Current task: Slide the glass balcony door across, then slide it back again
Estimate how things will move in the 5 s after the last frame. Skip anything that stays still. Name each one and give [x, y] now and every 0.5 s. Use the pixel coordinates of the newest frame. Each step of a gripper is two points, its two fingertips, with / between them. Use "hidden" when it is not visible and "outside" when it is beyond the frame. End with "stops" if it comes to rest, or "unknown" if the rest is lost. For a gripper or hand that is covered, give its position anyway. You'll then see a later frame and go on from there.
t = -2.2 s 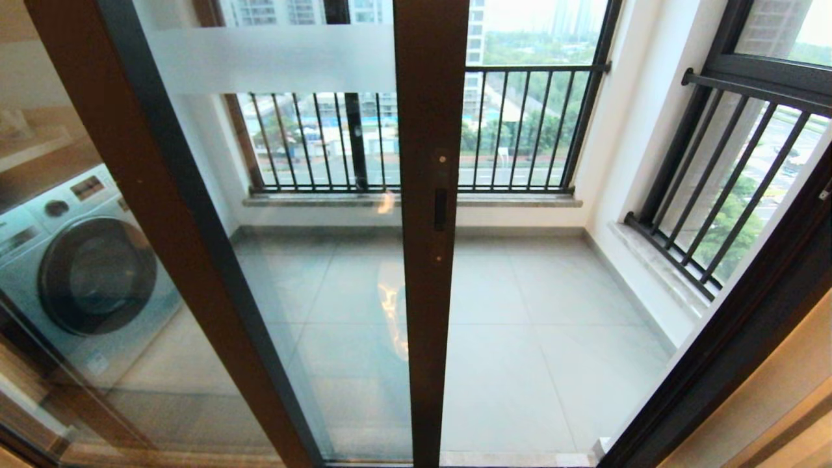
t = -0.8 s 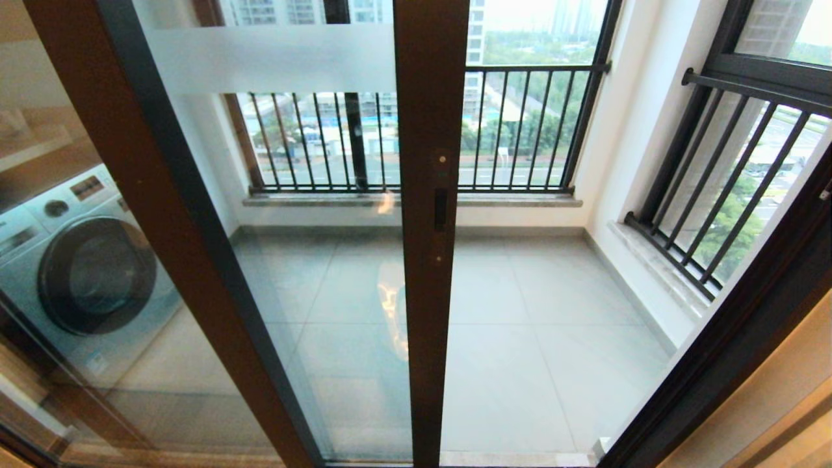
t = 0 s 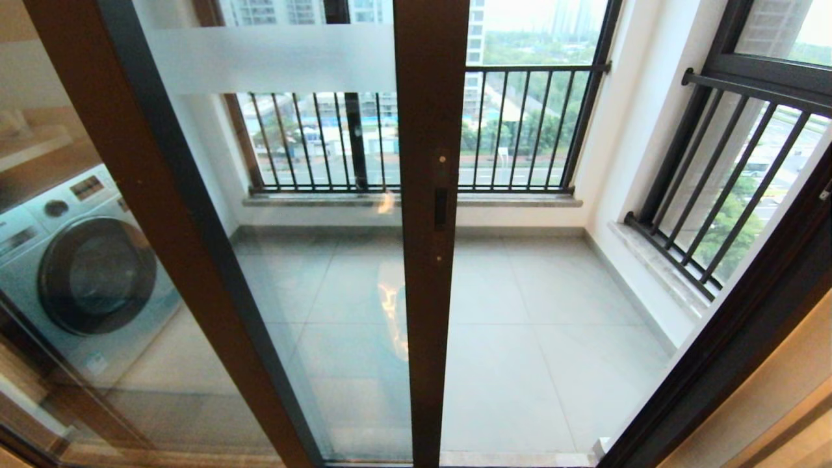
black robot gripper: outside outside outside [687, 305]/[689, 310] [548, 248]/[550, 253] [476, 225]/[479, 232] [443, 232]/[447, 237] [420, 235]/[424, 240] [436, 219]/[439, 225] [432, 214]/[435, 220] [436, 209]/[438, 216]

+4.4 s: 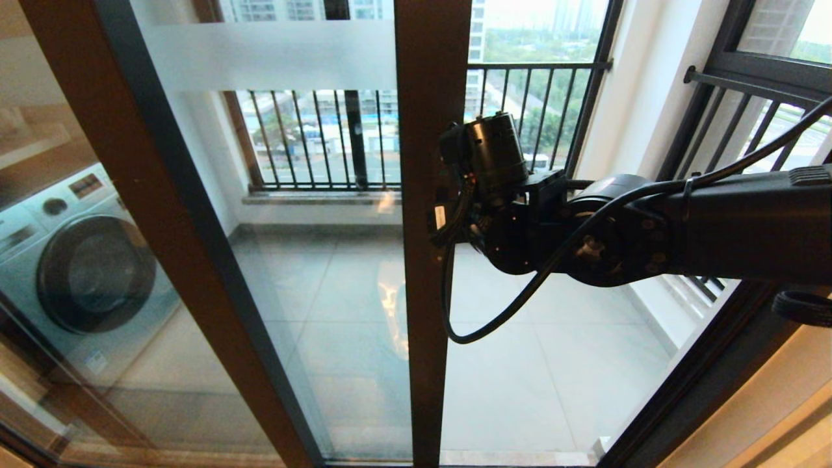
sliding glass balcony door: [224, 234] [224, 234] [224, 234] [224, 234] [224, 234] [228, 234] [236, 234] [248, 234] [270, 234] [289, 234] [304, 234]
black robot gripper: [432, 214]/[434, 221] [435, 210]/[438, 217] [438, 205]/[440, 212] [436, 202]/[439, 209] [437, 205]/[440, 211] [445, 205]/[447, 212] [456, 205]/[459, 212] [474, 204]/[476, 211] [506, 204]/[508, 211] [536, 204]/[538, 211] [560, 205]/[561, 211]

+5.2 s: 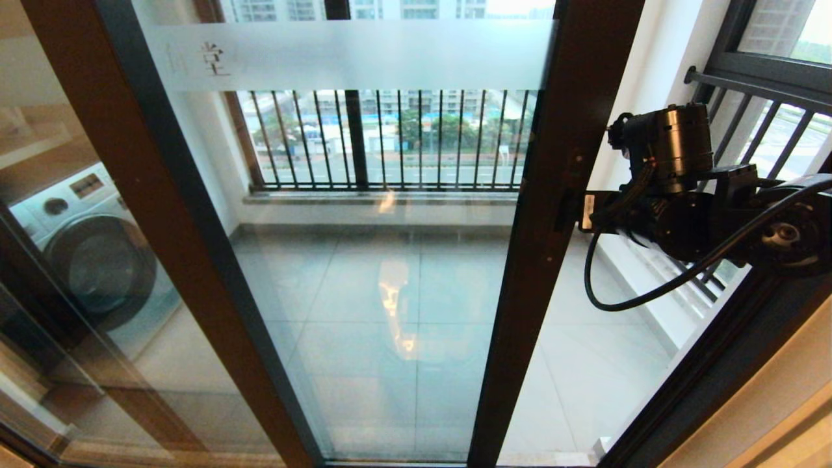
sliding glass balcony door: [309, 234] [318, 234] [326, 234] [337, 234] [355, 234] [372, 234] [381, 234] [381, 234] [381, 234] [383, 234] [393, 234]
black robot gripper: [567, 205]/[568, 212] [578, 205]/[579, 212] [588, 205]/[589, 212] [603, 205]/[604, 212] [627, 204]/[628, 211] [656, 204]/[658, 211] [672, 205]/[673, 212] [672, 203]/[673, 209] [664, 205]/[666, 212] [664, 207]/[665, 213] [676, 208]/[677, 214]

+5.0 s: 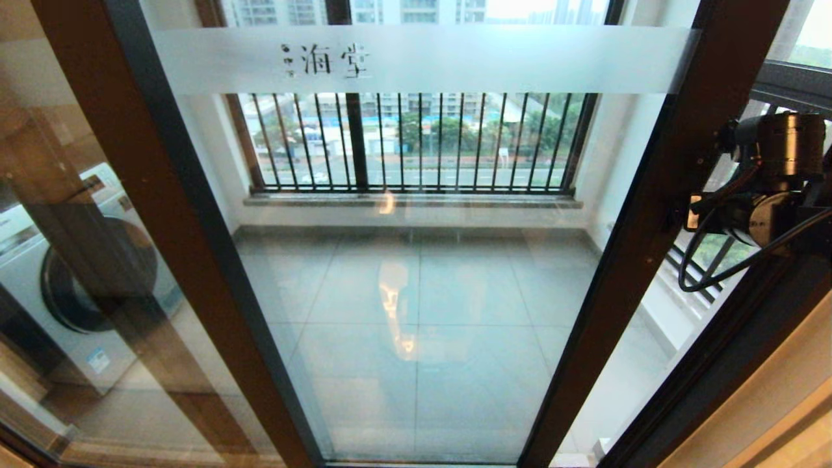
sliding glass balcony door: [393, 234] [408, 234] [419, 234] [423, 234] [429, 234] [435, 234] [436, 234] [437, 234] [445, 234] [459, 234] [469, 234]
black robot gripper: [676, 208]/[677, 214] [698, 209]/[699, 215] [713, 209]/[714, 216] [717, 209]/[718, 216] [723, 209]/[725, 216] [729, 208]/[731, 215] [731, 208]/[732, 214] [732, 208]/[733, 214] [742, 209]/[743, 216] [757, 209]/[758, 216] [770, 211]/[771, 217]

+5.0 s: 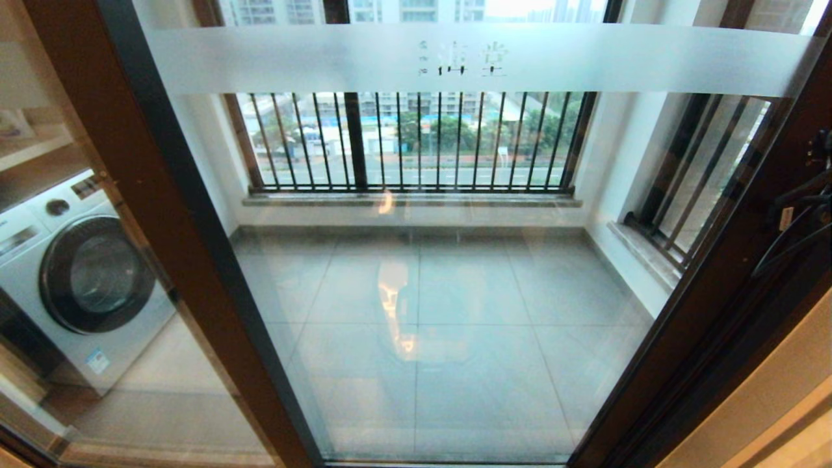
black robot gripper: [770, 211]/[771, 217] [777, 208]/[778, 215] [783, 211]/[784, 217] outside outside [777, 211]/[778, 218] [769, 208]/[770, 214] [764, 206]/[765, 213] [761, 206]/[762, 212] [756, 206]/[757, 213] [754, 205]/[755, 212]

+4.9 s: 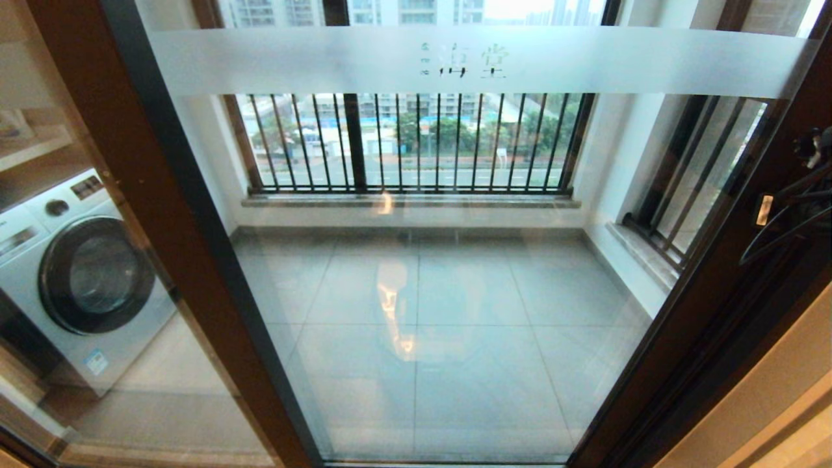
sliding glass balcony door: [471, 234] [479, 234] [488, 234] [491, 234] stops
black robot gripper: [753, 205]/[754, 212] [759, 205]/[761, 211] [766, 204]/[767, 211] [782, 205]/[783, 211] [799, 205]/[801, 212] [805, 206]/[807, 212] [799, 207]/[800, 213] [792, 208]/[793, 214] [788, 211]/[789, 217] [785, 214]/[786, 220] [783, 216]/[784, 222]

